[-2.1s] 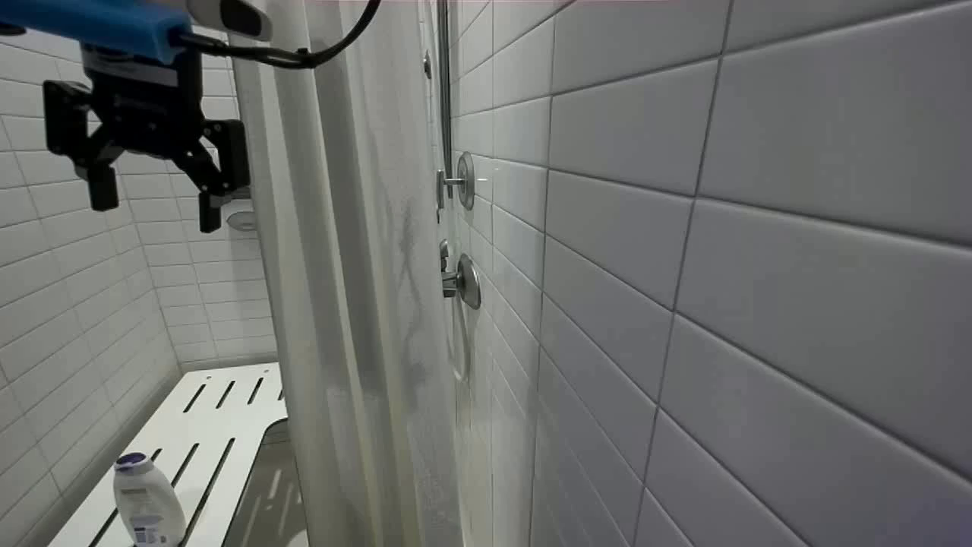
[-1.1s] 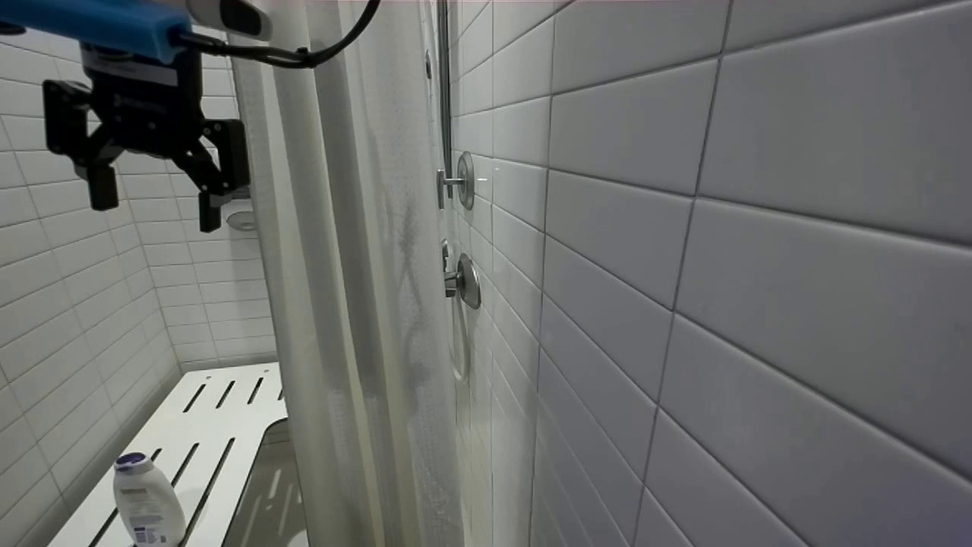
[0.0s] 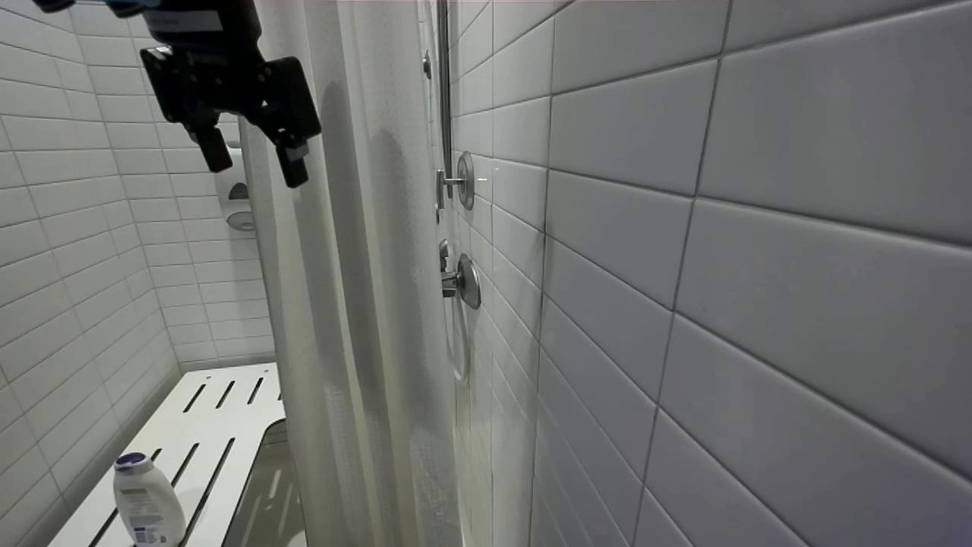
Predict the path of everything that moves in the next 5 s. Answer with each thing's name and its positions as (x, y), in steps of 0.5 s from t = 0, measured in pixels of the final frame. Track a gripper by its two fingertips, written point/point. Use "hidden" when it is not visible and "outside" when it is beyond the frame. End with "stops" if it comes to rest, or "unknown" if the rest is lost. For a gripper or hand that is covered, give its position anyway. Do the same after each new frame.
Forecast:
white shower curtain: (354, 261) (352, 261) (361, 263) (370, 264) (380, 266) (365, 264) (289, 264) (191, 266) (100, 275) (68, 280) (81, 286)
gripper: (296, 187)/(224, 174) (296, 185)/(223, 171) (328, 146)/(256, 140) (340, 114)/(270, 112) (373, 95)/(313, 95) (294, 135)/(269, 131) (183, 140)/(181, 140) (26, 144)/(23, 144) outside outside outside

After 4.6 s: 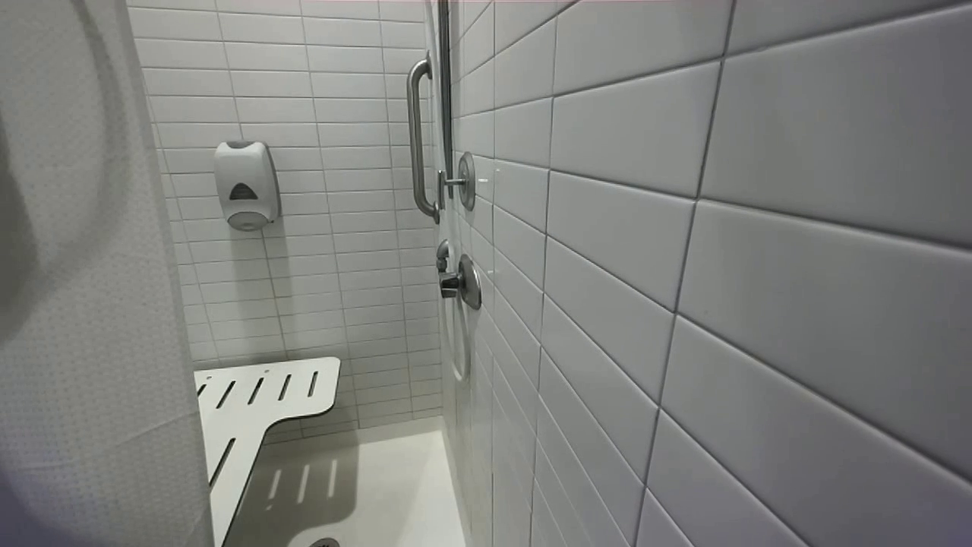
white shower curtain: (64, 281) (85, 287) (107, 294) (106, 301) (91, 309) (70, 331) (29, 398) (8, 425) hidden (3, 433) (18, 418)
gripper: outside outside outside (149, 48)/(37, 29) (130, 57)/(17, 32) (17, 44)/outside outside outside outside outside outside

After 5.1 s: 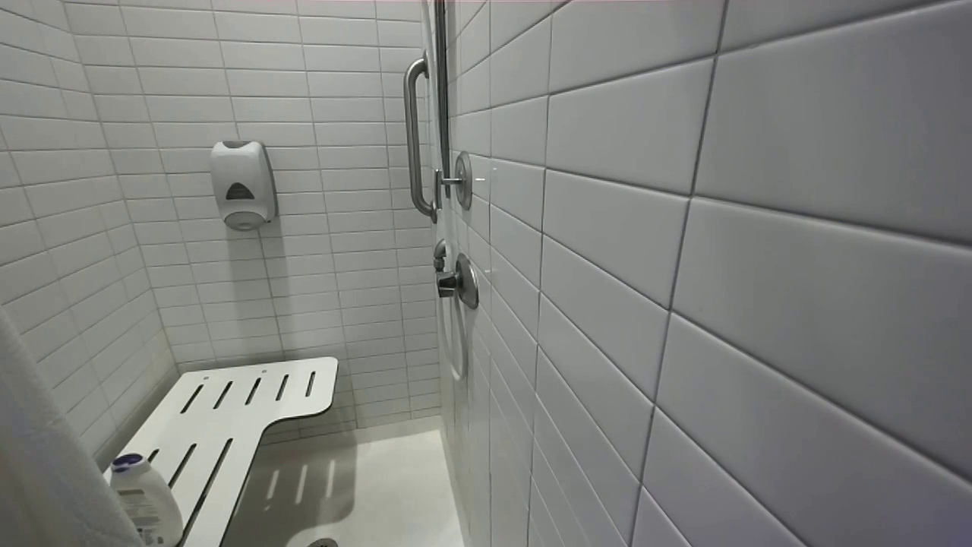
gripper: outside (70, 11)/outside (203, 121)/(108, 120) (206, 119)/(112, 119) (198, 121)/(106, 124) (233, 130)/(157, 139) (268, 136)/(205, 153) (303, 148)/(251, 172) (332, 138)/(290, 171) (338, 131)/(302, 169) (352, 129)/(325, 173)

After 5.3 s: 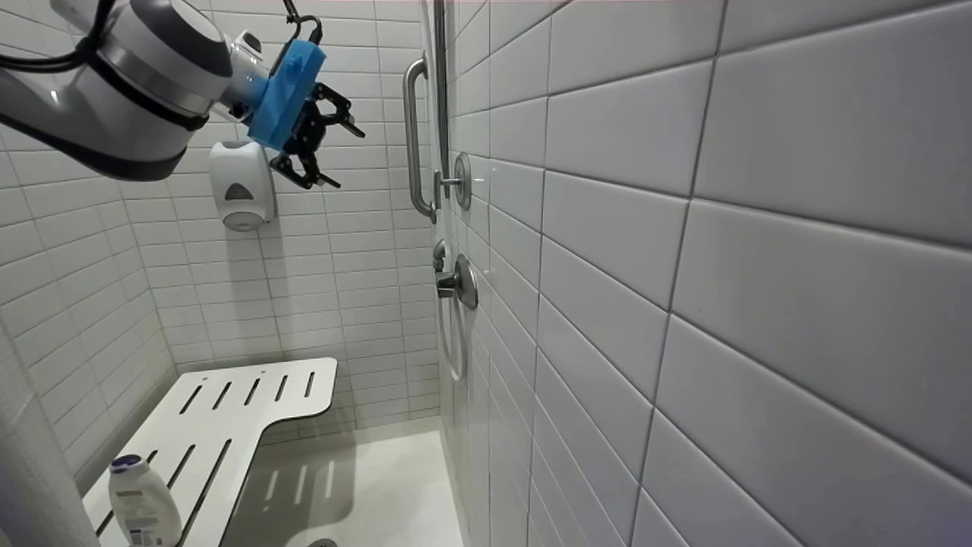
gripper: (360, 139)/(338, 185) (361, 144)/(340, 190) (366, 141)/(345, 188) (404, 140)/(386, 189) (409, 160)/(399, 207) (397, 166)/(394, 209) (396, 179)/(404, 214) (388, 166)/(407, 192) (392, 156)/(419, 171) (393, 160)/(420, 175) (395, 164)/(421, 179)

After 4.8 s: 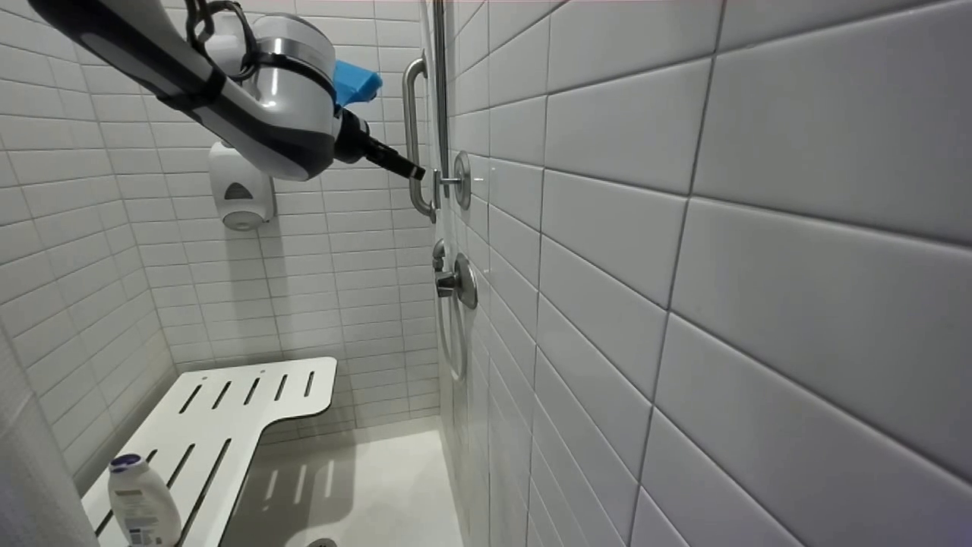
gripper: (395, 161)/(421, 176) (394, 166)/(420, 180) (399, 174)/(424, 188) (406, 191)/(432, 203) (405, 190)/(433, 200) (409, 198)/(437, 207) (411, 194)/(440, 202) (412, 193)/(441, 200) (414, 199)/(443, 205) (418, 196)/(446, 205) (424, 186)/(451, 197)

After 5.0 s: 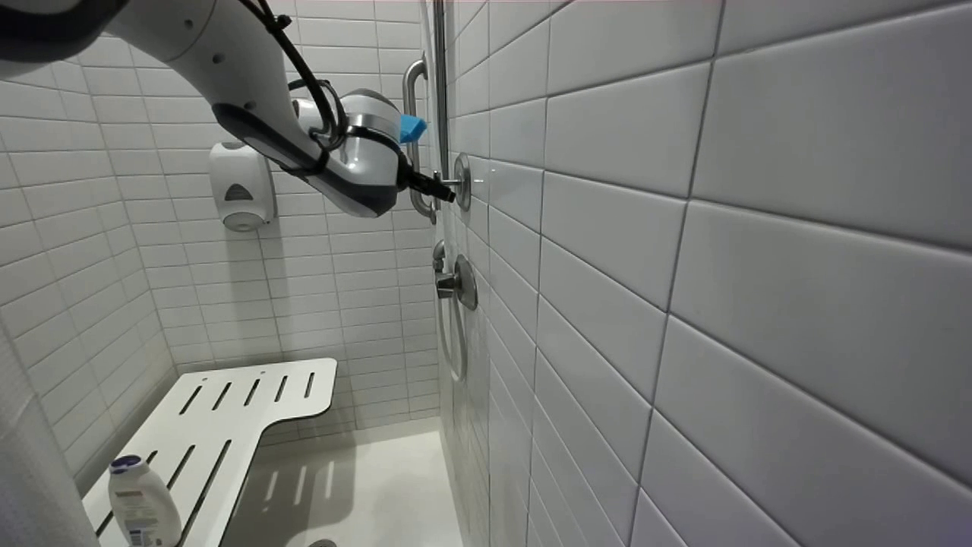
gripper: (424, 186)/(451, 197) (430, 193)/(456, 204) (427, 202)/(452, 212) (436, 205)/(452, 211) (448, 208)/(455, 211) (449, 208)/(456, 211) stops

